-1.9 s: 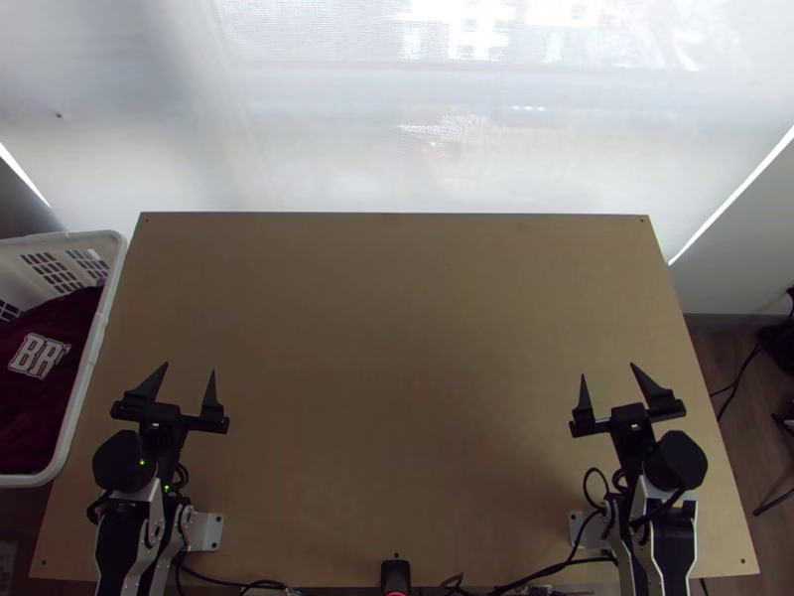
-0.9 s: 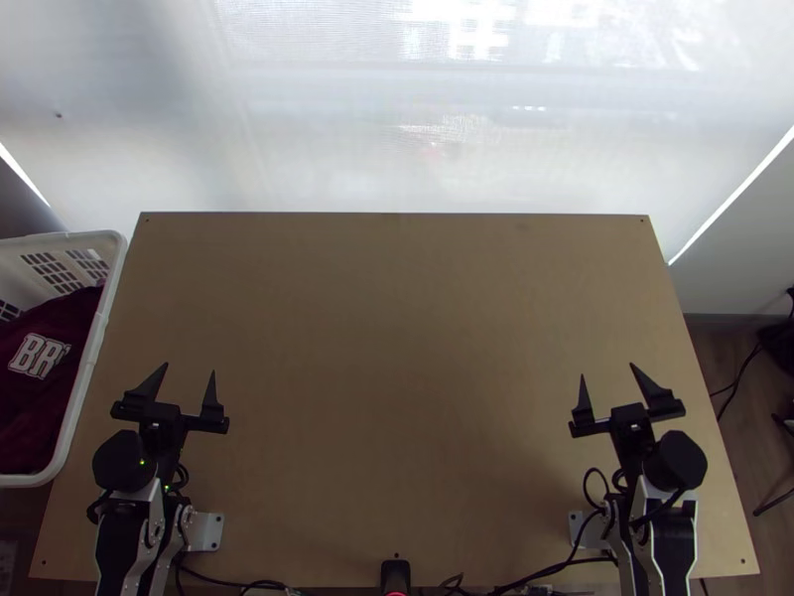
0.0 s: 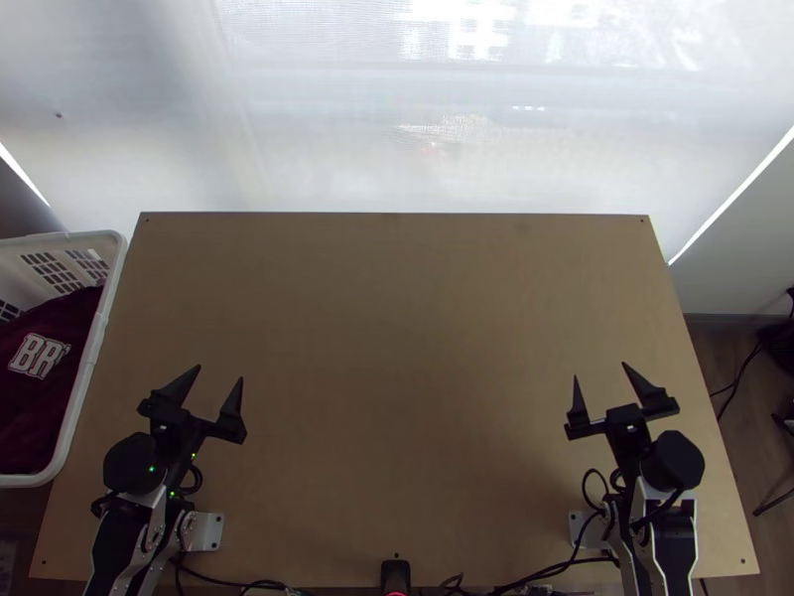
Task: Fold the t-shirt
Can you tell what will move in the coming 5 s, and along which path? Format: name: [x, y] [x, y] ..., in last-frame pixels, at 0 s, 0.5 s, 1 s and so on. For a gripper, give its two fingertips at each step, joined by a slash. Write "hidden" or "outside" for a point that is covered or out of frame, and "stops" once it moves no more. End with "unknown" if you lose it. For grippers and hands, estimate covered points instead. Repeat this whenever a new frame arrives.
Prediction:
robot's left gripper: [205, 369]/[248, 383] [191, 368]/[236, 376] [178, 365]/[225, 371] [142, 337]/[197, 341] [83, 354]/[143, 346] [6, 373]/[60, 346] outside/[16, 373] outside/[13, 398] outside/[24, 426] outside/[22, 434] outside/[12, 438]
robot's right gripper: [571, 376]/[622, 361] [569, 378]/[619, 360] [588, 373]/[642, 361] [600, 363]/[656, 356] [622, 325]/[683, 316] [639, 305]/[706, 294] [656, 277]/[729, 267] [681, 263]/[757, 258] [683, 254]/[759, 251] stops

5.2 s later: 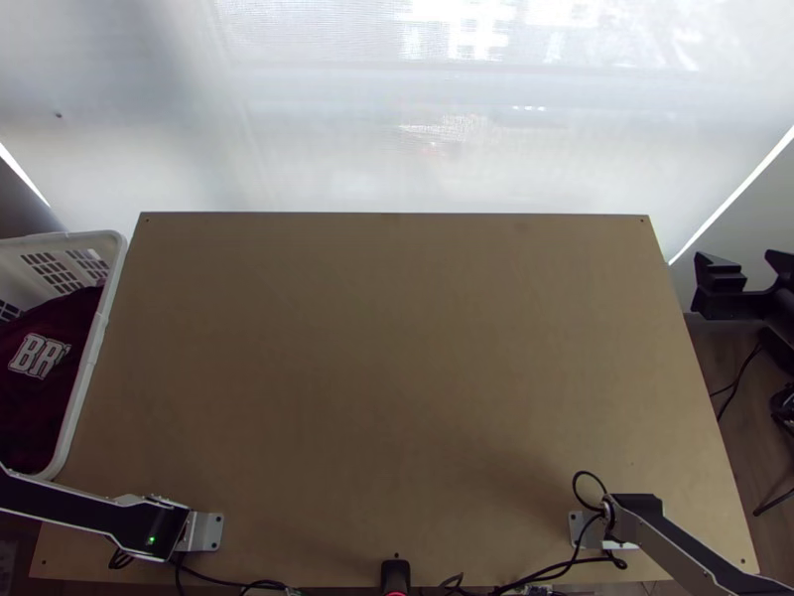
maroon t-shirt: [37, 376] [38, 371] [41, 363] [80, 365] [144, 374] [213, 385] [280, 398] [330, 396] [342, 394] stops
robot's left gripper: [8, 437]/[9, 437] [8, 418]/[8, 418] [16, 378]/[16, 378] [95, 333]/[95, 333] [196, 343]/[196, 343] [304, 351]/[304, 351] [430, 378]/[430, 378] [514, 354]/[514, 354] [498, 334]/[525, 363] [399, 331]/[423, 370] [274, 355]/[296, 395]
robot's right gripper: [689, 251]/[765, 249] [691, 252]/[768, 250] [686, 255]/[761, 253] [671, 270]/[743, 266] [657, 290]/[727, 284] [629, 321]/[693, 314] [610, 347]/[669, 338] [611, 368]/[670, 358] [608, 378]/[667, 368] [602, 371]/[659, 362] [590, 363]/[645, 353]

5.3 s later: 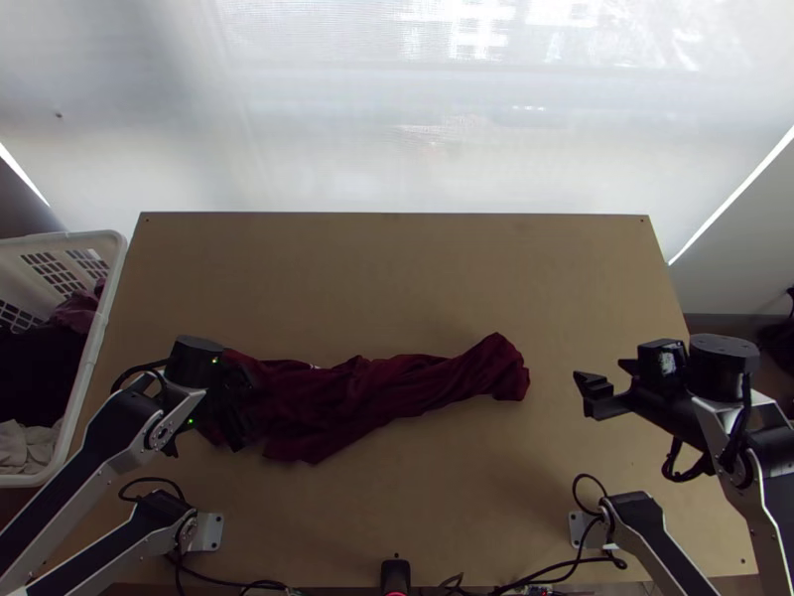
robot's left gripper: [237, 372]/[258, 411] [236, 382]/[252, 401] [263, 403]/[263, 403] [287, 396]/[287, 396] [291, 415]/[291, 415] [305, 444]/[305, 444] [359, 442]/[359, 442] [378, 422]/[378, 422] [311, 396]/[311, 396] [274, 411]/[274, 411] [285, 441]/[285, 441]
robot's right gripper: [572, 372]/[621, 359] [537, 375]/[556, 365] [472, 382]/[472, 382] [466, 389]/[466, 389] [474, 387]/[474, 387] [466, 366]/[466, 366] [441, 333]/[441, 333] [421, 312]/[421, 312] [435, 318]/[435, 318] [451, 350]/[451, 350] [436, 349]/[436, 349]

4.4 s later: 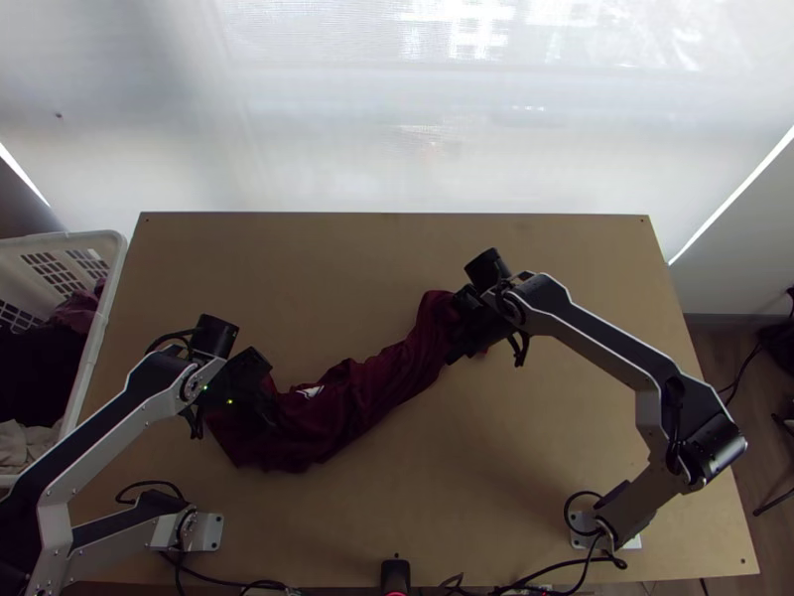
maroon t-shirt: [341, 395] [342, 395] [355, 407] [375, 407] [375, 406] [375, 405] [375, 405] [375, 405] [375, 405] [378, 400] [403, 394]
robot's left gripper: [277, 408]/[277, 408] [280, 434]/[280, 434] [317, 464]/[317, 464] [377, 448]/[377, 448] [386, 413]/[399, 441] [300, 363]/[325, 392] [243, 379]/[273, 404] [222, 382]/[254, 401] [216, 382]/[250, 400] [214, 383]/[248, 401] [228, 380]/[261, 399]
robot's right gripper: [453, 347]/[453, 347] [440, 354]/[440, 354] [426, 326]/[426, 326] [403, 309]/[403, 309] [401, 317]/[419, 303] [429, 355]/[453, 335] [416, 429]/[435, 398] [386, 457]/[401, 423] [385, 463]/[397, 434] [392, 444]/[392, 442] [429, 405]/[429, 404]

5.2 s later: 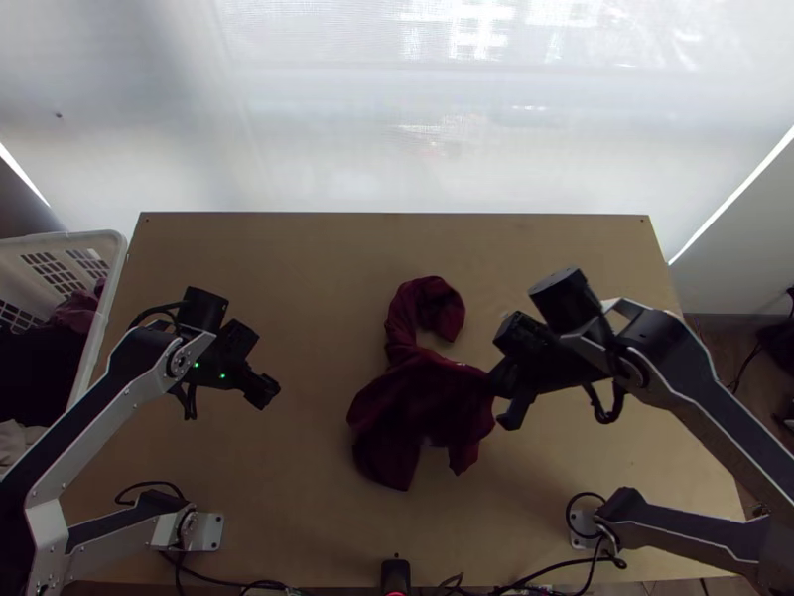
maroon t-shirt: [419, 391] [465, 389] [486, 394] [507, 399] [514, 401] [514, 401] [512, 401] [507, 392] [502, 384] [483, 367] [444, 345]
robot's left gripper: [247, 374]/[278, 396] [286, 366]/[314, 393] [332, 369]/[354, 402] [357, 372]/[378, 407] [400, 341]/[421, 375] [429, 301]/[452, 331] [434, 305]/[447, 321] [441, 323]/[441, 323] [409, 274]/[409, 274] [313, 205]/[313, 205] [238, 186]/[238, 186]
robot's right gripper: [471, 390]/[472, 389] [578, 358]/[579, 358] [640, 365]/[641, 365] [662, 363]/[664, 363] [655, 366]/[656, 366] [647, 367]/[648, 367] [643, 366]/[644, 366] [645, 364]/[646, 364] [642, 364]/[643, 364] [643, 345]/[644, 345] [607, 320]/[607, 320]

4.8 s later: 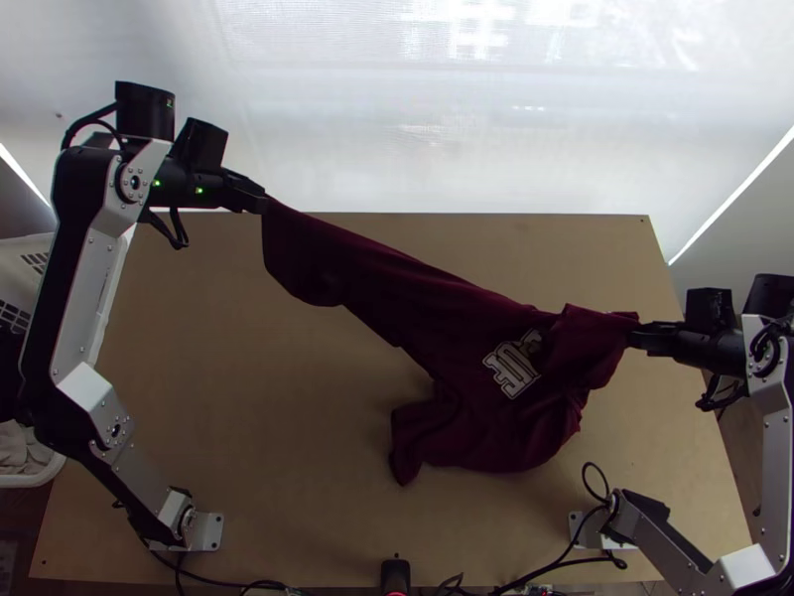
maroon t-shirt: [465, 354] [419, 334] [412, 356] [404, 378] [397, 400] [402, 406] stops
robot's left gripper: [266, 194]/[266, 194] [195, 181]/[195, 181] [172, 243]/[172, 243] [184, 325]/[184, 325] [215, 335]/[215, 335] [242, 352]/[242, 352] [242, 359]/[242, 359] [235, 360]/[239, 363] [214, 354]/[244, 373] [209, 359]/[241, 378] [201, 363]/[235, 382]
robot's right gripper: [629, 328]/[630, 328] [585, 310]/[586, 310] [554, 368]/[554, 367] [561, 397]/[562, 396] [549, 360]/[549, 360] [560, 390]/[560, 390] [573, 431]/[602, 428] [558, 403]/[595, 393] [514, 393]/[547, 375] [478, 370]/[507, 347] [472, 395]/[497, 370]

